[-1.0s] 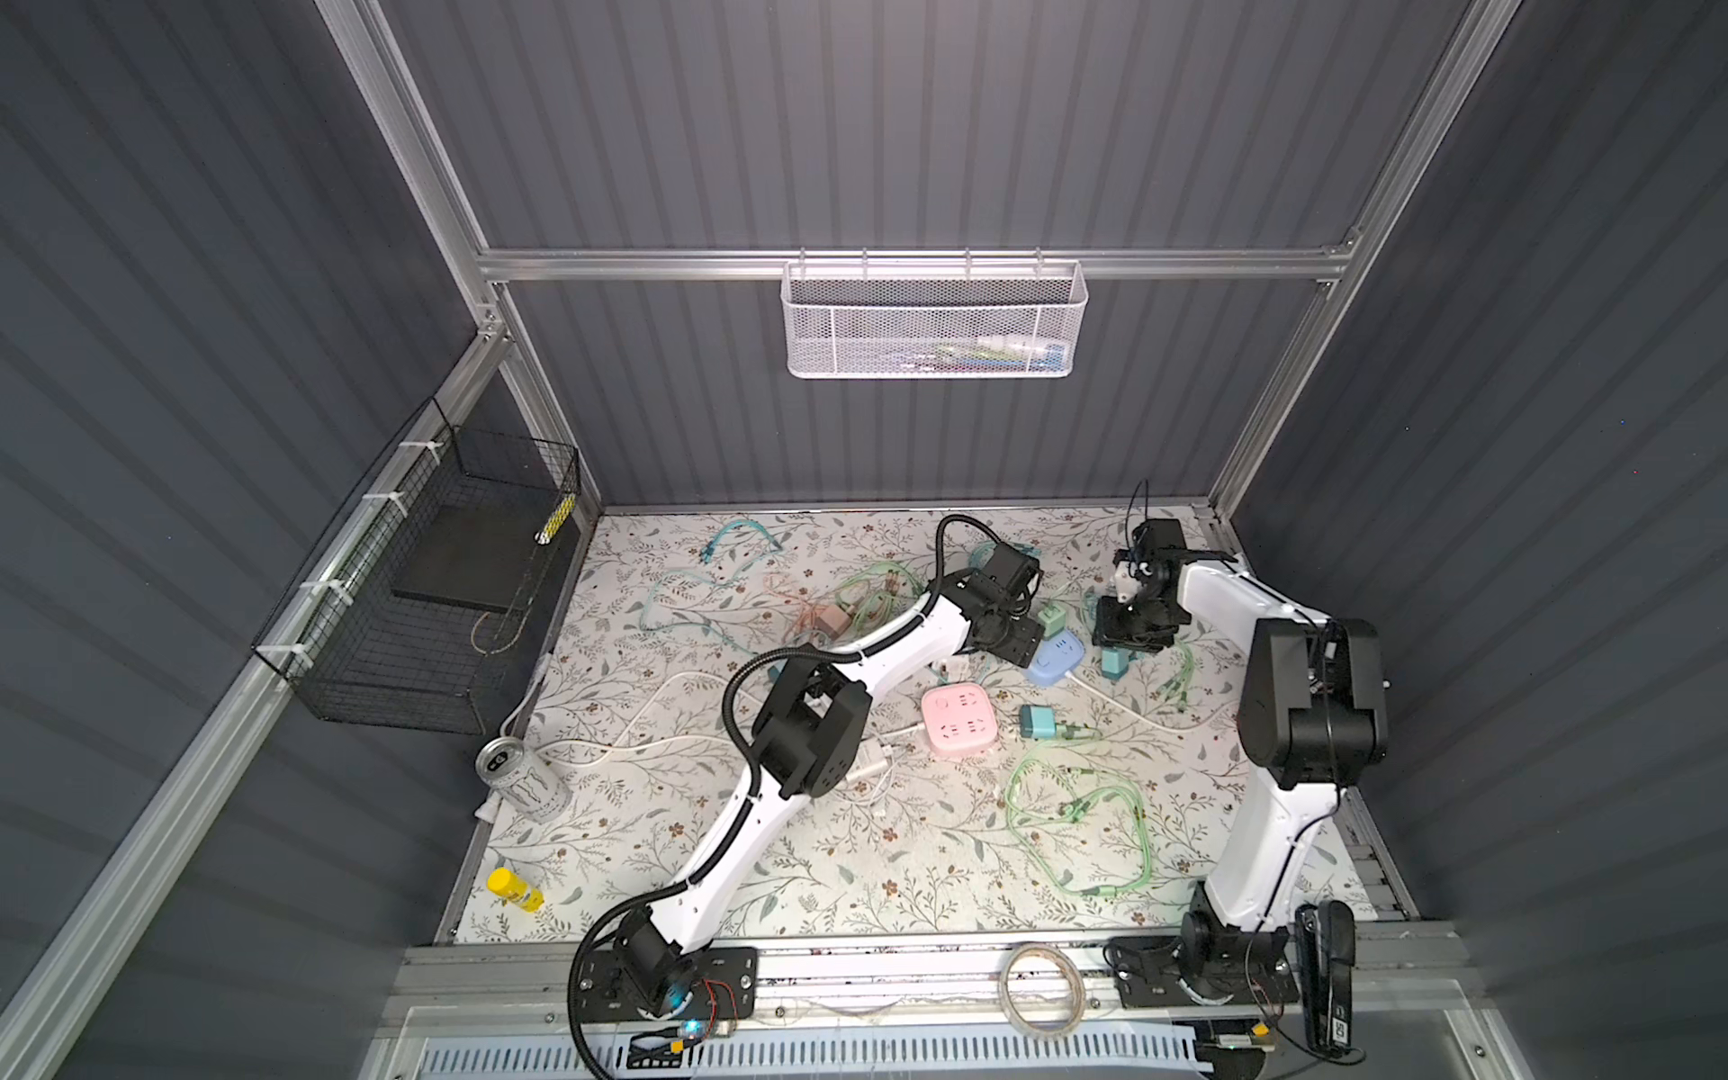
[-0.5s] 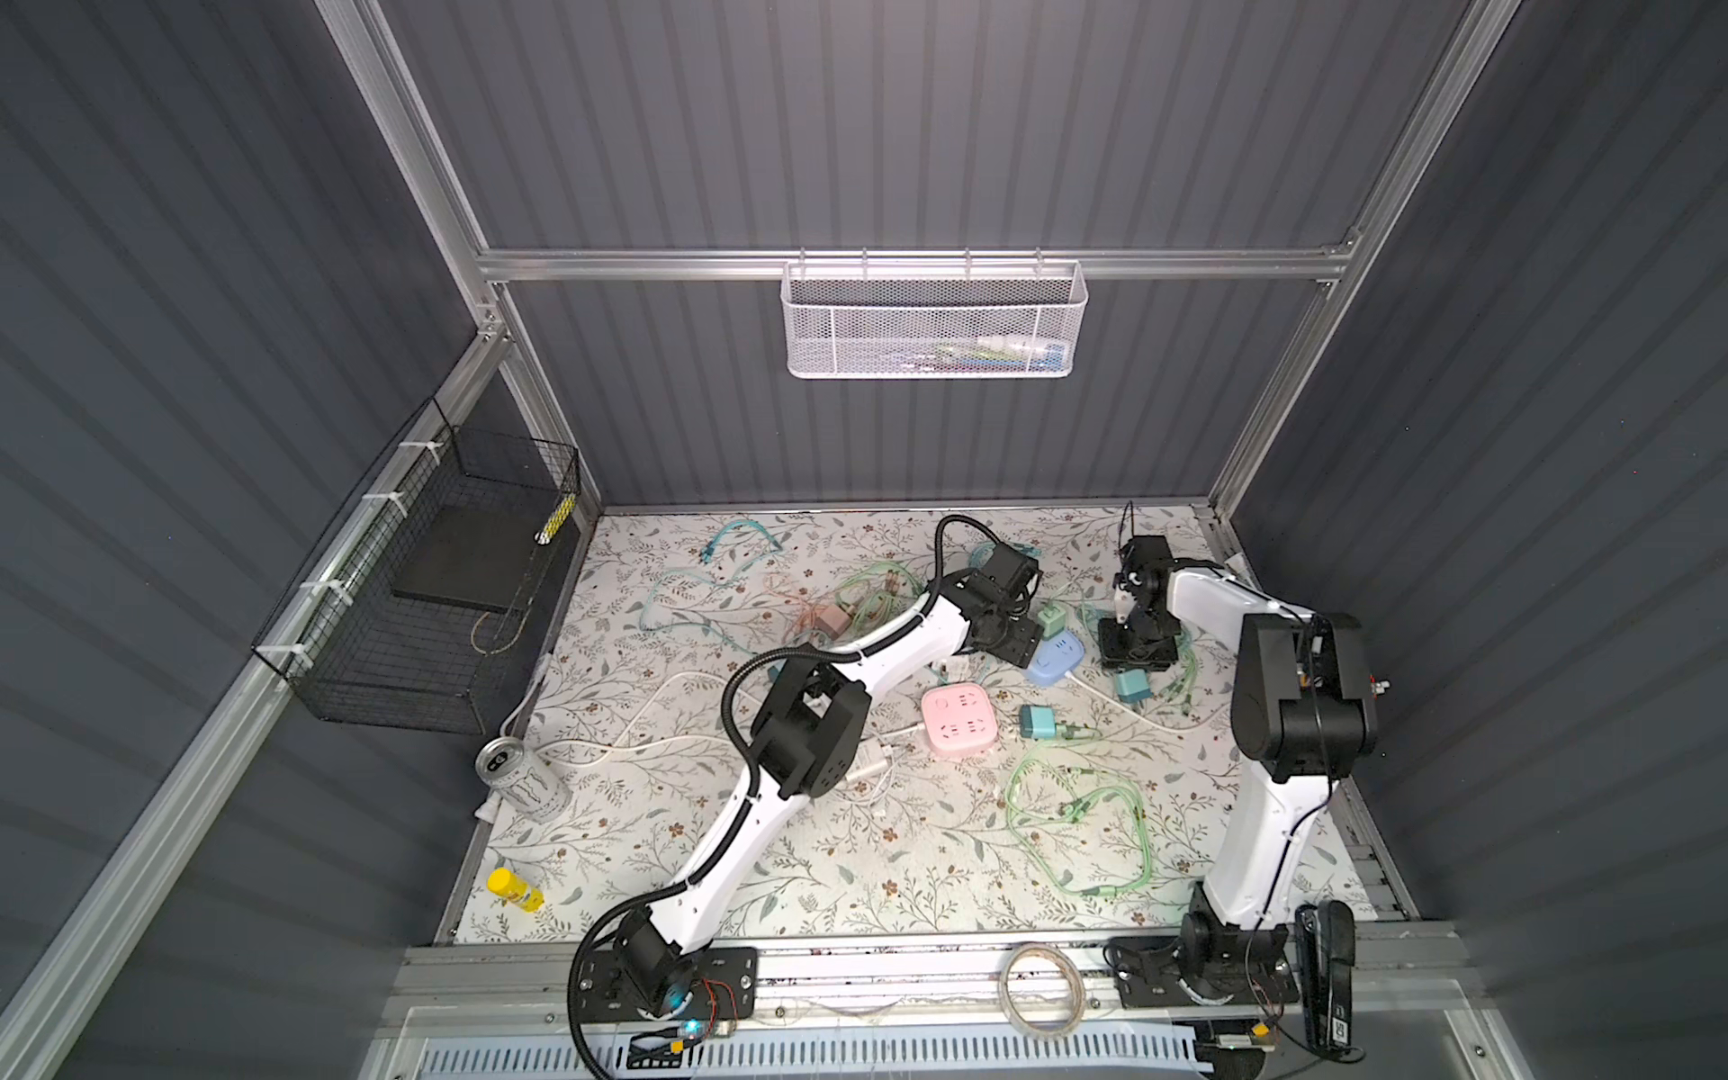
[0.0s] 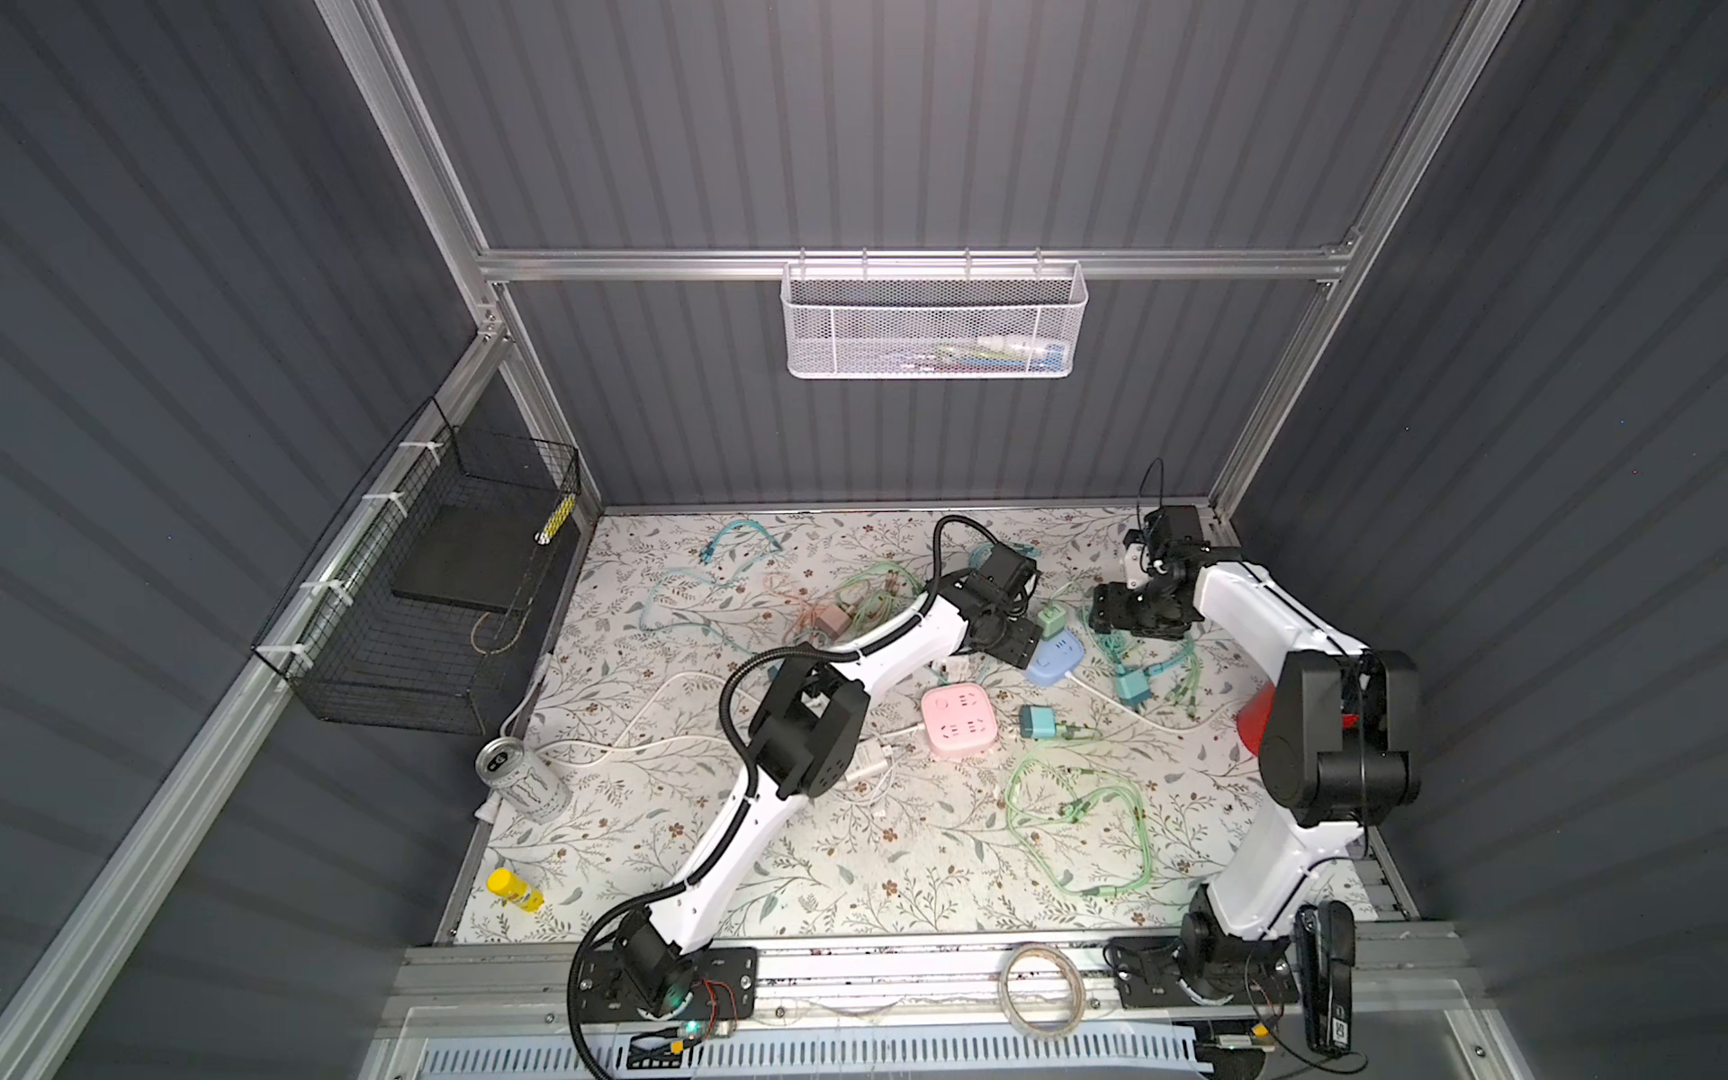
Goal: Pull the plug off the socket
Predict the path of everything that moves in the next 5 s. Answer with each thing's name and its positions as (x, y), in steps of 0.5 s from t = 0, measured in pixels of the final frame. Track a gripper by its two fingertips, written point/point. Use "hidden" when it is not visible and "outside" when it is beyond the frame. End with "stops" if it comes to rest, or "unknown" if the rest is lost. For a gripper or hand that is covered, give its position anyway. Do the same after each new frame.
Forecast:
robot's right gripper: (1090, 623)/(1137, 628) (1073, 618)/(1118, 616) (1045, 625)/(1085, 616) (1039, 631)/(1072, 621) stops

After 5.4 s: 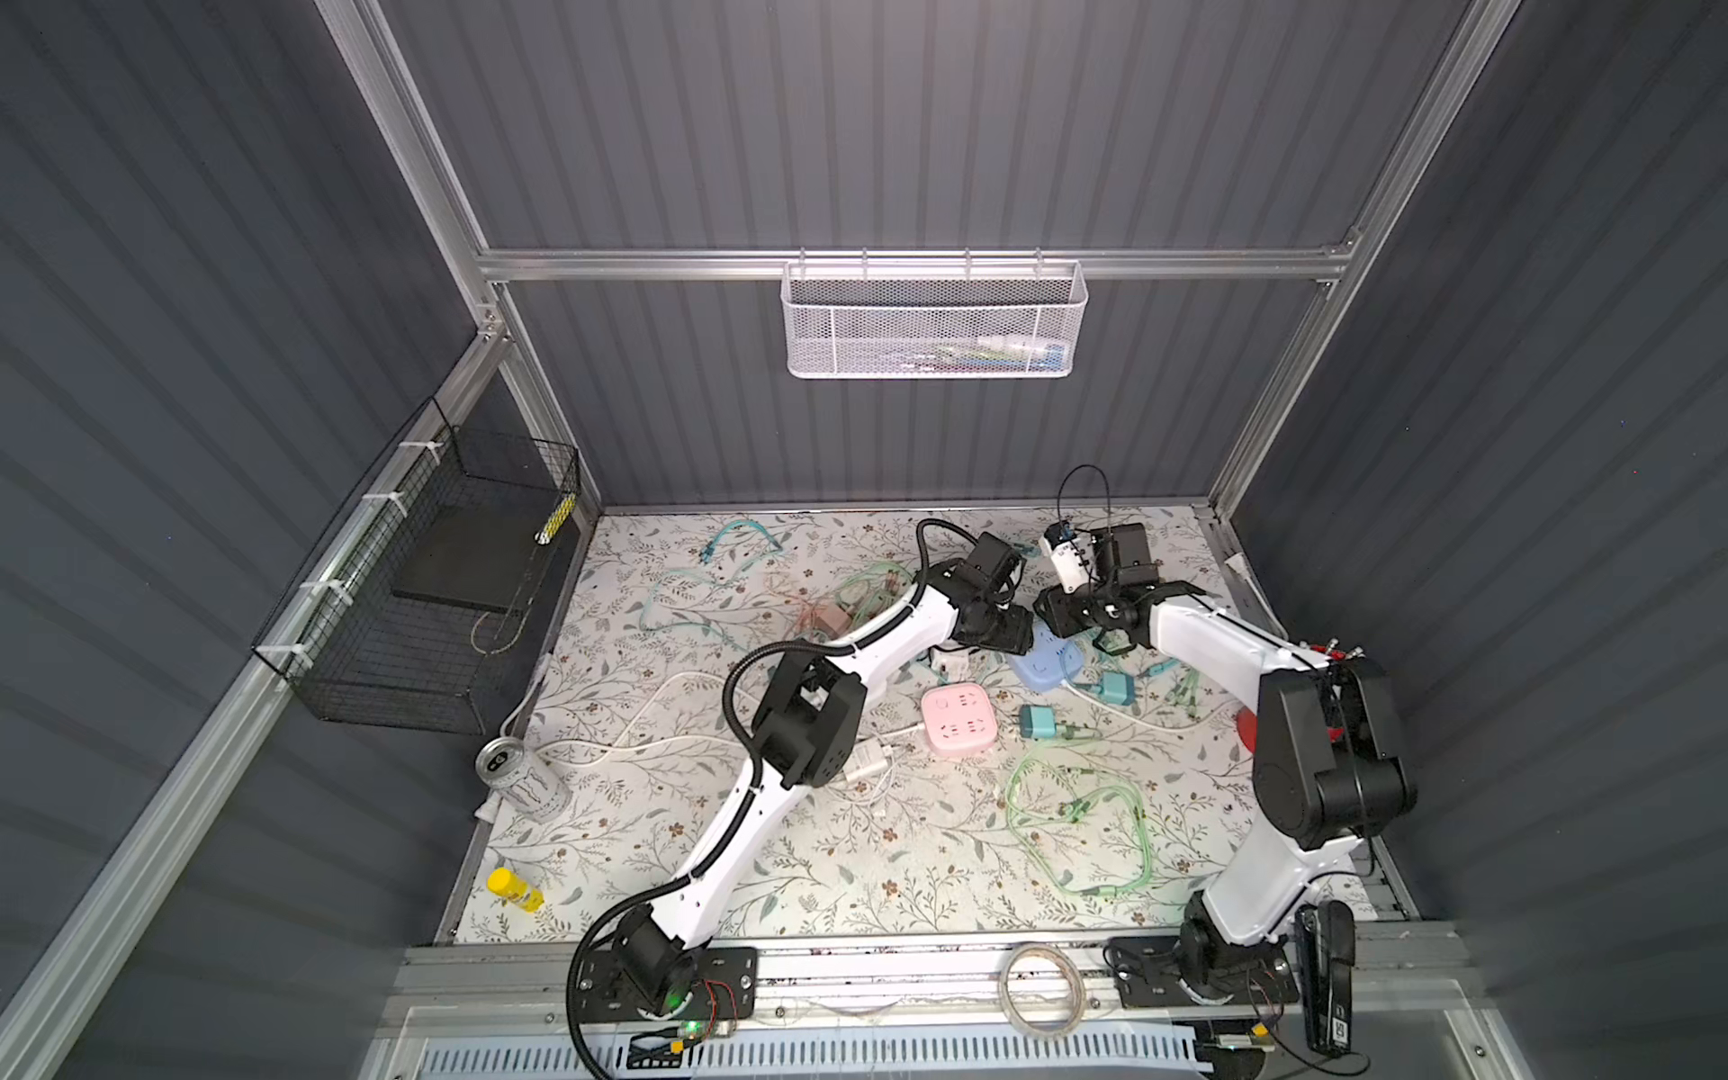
robot's left gripper: (995, 640)/(1031, 645) (992, 636)/(1030, 643) (991, 636)/(1029, 643) (987, 636)/(1029, 645) (985, 633)/(1034, 645) (962, 598)/(1021, 615) (881, 605)/(946, 623) (767, 632)/(837, 637) (643, 673)/(714, 654) (655, 682)/(720, 672) (672, 655)/(735, 651)
robot's right gripper: (1037, 607)/(1060, 599) (1060, 594)/(1085, 591) (1068, 606)/(1093, 607) (1066, 613)/(1094, 615) (1059, 603)/(1101, 608) (1096, 607)/(1159, 608) (1137, 648)/(1205, 657) (1127, 638)/(1191, 646) stops

